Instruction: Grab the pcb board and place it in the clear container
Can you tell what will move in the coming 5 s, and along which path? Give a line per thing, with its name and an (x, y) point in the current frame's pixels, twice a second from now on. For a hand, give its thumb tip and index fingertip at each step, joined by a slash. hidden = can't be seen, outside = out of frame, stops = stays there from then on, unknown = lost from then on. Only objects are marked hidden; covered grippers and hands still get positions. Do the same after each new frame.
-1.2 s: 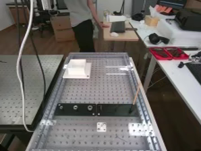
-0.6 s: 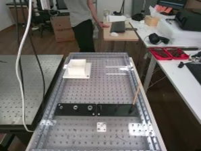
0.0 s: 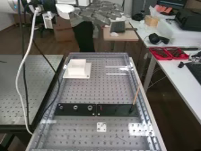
white and gray robot hand: (94, 20)/(102, 23) (97, 61)/(114, 62) (95, 82)/(105, 85) (98, 95)/(105, 97) (100, 102)/(106, 102) (101, 105)/(106, 105) (101, 107)/(105, 106) (100, 107)/(105, 106) stops
human hand in black glove on the left: outside (91, 9)/(96, 9) (93, 18)/(97, 18) (94, 24)/(99, 23) (95, 26)/(100, 26) (95, 27)/(100, 27) stops

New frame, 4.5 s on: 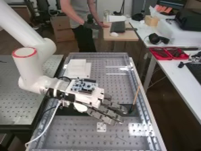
white and gray robot hand: (100, 107)/(104, 106) (101, 107)/(104, 106) (101, 107)/(104, 106) (102, 95)/(105, 94) (105, 69)/(109, 68) (110, 57)/(114, 57) (113, 63)/(117, 63) (111, 67)/(118, 67) (111, 54)/(122, 54) (104, 44)/(118, 44) (95, 41)/(109, 41)
human hand in black glove on the left: (96, 28)/(100, 28) (96, 28)/(101, 27) (97, 27)/(101, 27) (97, 20)/(101, 19) (98, 13)/(102, 11) (101, 14)/(105, 13) (102, 18)/(106, 17) (102, 18)/(106, 17) (99, 9)/(104, 7) outside outside
bare human hand on the right: (103, 29)/(109, 27) (103, 29)/(109, 27) (103, 29)/(109, 27) (103, 29)/(109, 27) (103, 29)/(109, 27) (103, 29)/(109, 27) (103, 29)/(109, 27) (103, 29)/(109, 26) (107, 28)/(114, 26) (111, 27)/(118, 26) (111, 27)/(118, 26)

